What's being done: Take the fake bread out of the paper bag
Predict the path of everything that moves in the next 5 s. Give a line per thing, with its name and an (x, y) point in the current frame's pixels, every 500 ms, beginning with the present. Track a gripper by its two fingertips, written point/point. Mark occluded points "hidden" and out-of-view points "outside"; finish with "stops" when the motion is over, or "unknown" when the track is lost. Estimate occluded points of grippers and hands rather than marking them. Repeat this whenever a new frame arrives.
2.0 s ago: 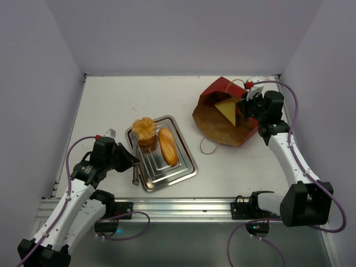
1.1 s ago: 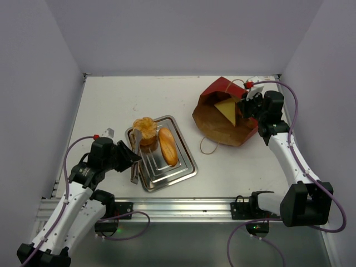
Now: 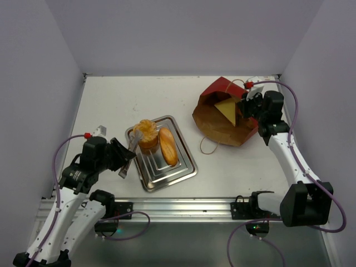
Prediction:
metal tongs: (131, 154) (135, 143) (171, 149) (197, 138) (208, 128) (210, 128) (212, 127) (213, 127) (208, 129) (203, 132) (197, 137)
triangular sandwich: (227, 110) (227, 110) (226, 111) (226, 111) (226, 111) (227, 111) (227, 111) (227, 111) (223, 113) (220, 115) (217, 119)
robot's left gripper: (129, 159)/(135, 154) (133, 147)/(138, 144) (167, 153)/(171, 153) (193, 143)/(197, 141) (206, 134)/(209, 131) (208, 133)/(212, 130) (211, 132)/(215, 129) (212, 132)/(215, 129) (209, 132)/(211, 131) (203, 136)/(205, 134) (196, 141)/(198, 140)

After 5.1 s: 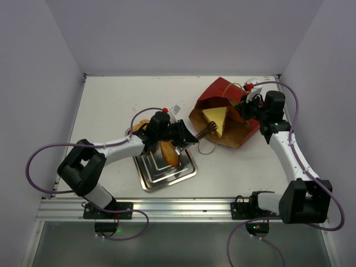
metal tongs: (196, 138) (191, 140) (178, 154) (151, 172) (135, 182) (129, 186) (131, 188) (131, 188) (131, 185) (137, 176) (172, 151)
triangular sandwich: (216, 120) (215, 121) (207, 135) (180, 150) (158, 156) (149, 161) (148, 166) stops
robot's left gripper: (195, 142)/(198, 141) (190, 145)/(192, 144) (175, 158)/(178, 158) (150, 177)/(153, 177) (134, 187)/(137, 186) (130, 189)/(133, 188) (132, 191)/(135, 190) (131, 192)/(136, 190) (129, 190)/(136, 187) (132, 182)/(139, 179) (173, 153)/(178, 151)

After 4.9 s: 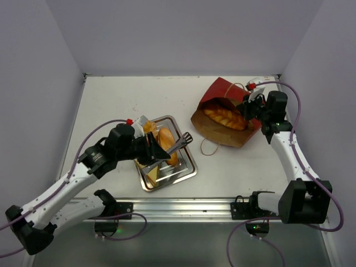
metal tongs: (167, 153) (198, 138) (207, 136) (209, 135) (211, 133) (212, 132) (212, 131) (210, 132) (207, 139) (201, 146) (193, 151)
braided bread loaf: (225, 117) (225, 117) (225, 117) (225, 117) (226, 116) (226, 115) (226, 114) (226, 116) (225, 120) (220, 124) (213, 129)
robot's left gripper: (164, 159)/(170, 157) (195, 144)/(199, 141) (205, 142)/(210, 138) (207, 141)/(211, 137) (210, 139)/(213, 134) (211, 137)/(214, 132) (212, 134)/(214, 131) (211, 135)/(214, 131) (206, 144)/(209, 142) (201, 150)/(204, 148) (192, 155)/(195, 154)

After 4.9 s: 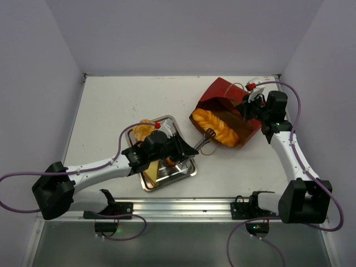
metal tongs: (196, 149) (186, 157) (172, 160) (158, 162) (147, 169) (140, 174) (139, 177) (139, 176) (139, 174) (146, 166) (185, 148)
braided bread loaf: (215, 127) (209, 135) (197, 138) (185, 141) (174, 148) (166, 154) (162, 159) stops
robot's left gripper: (195, 154)/(197, 152) (186, 160)/(189, 159) (172, 164)/(176, 164) (157, 166)/(161, 166) (145, 170)/(150, 171) (137, 178)/(141, 179) (136, 180)/(141, 181) (134, 179)/(142, 180) (134, 176)/(143, 177) (142, 169)/(148, 170) (190, 158)/(196, 159)

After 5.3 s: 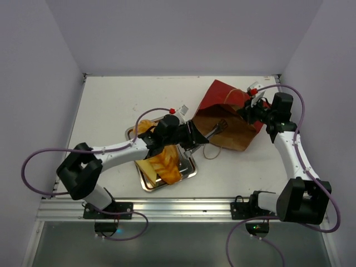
metal tongs: (206, 139) (215, 134) (219, 131) (222, 130) (222, 130) (221, 131) (221, 132) (219, 132) (219, 135) (222, 135) (224, 133)
robot's left gripper: (204, 143)/(208, 141) (213, 137)/(217, 133) (222, 138)/(226, 135) (225, 136)/(229, 133) (224, 134)/(229, 132) (226, 135)/(231, 132) (222, 138)/(227, 136) (219, 135)/(224, 134) (218, 137)/(223, 135) (221, 139)/(226, 137) (225, 139)/(230, 137)
robot's right gripper: (237, 111)/(237, 111) (235, 113)/(235, 113) (235, 114)/(235, 114) (234, 114)/(235, 114) (234, 114)/(235, 114) (235, 114)/(235, 114) (235, 115)/(235, 115) (235, 111)/(236, 111) (231, 116)/(231, 116) stops

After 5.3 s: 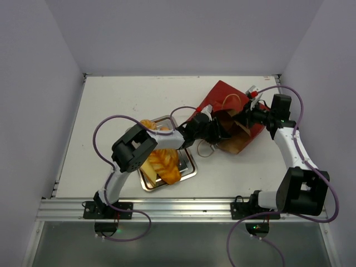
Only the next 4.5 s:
metal tongs: (225, 132) (224, 137) (221, 139) (215, 138) (213, 144) (173, 124) (127, 106) (114, 115) (112, 121) (113, 123)
robot's left gripper: (226, 139)/(231, 137) (227, 142)/(228, 141) (221, 141)/(222, 141) (214, 139)/(215, 138) (212, 149)/(213, 149) (196, 146)/(198, 147) (128, 109)/(130, 109) (113, 125)/(114, 125) (111, 127)/(115, 127) (107, 128)/(117, 127)
robot's right gripper: (232, 117)/(232, 117) (233, 118)/(233, 118) (233, 114)/(233, 114) (238, 111)/(238, 111) (237, 110)/(238, 109) (241, 103)/(242, 103) stops

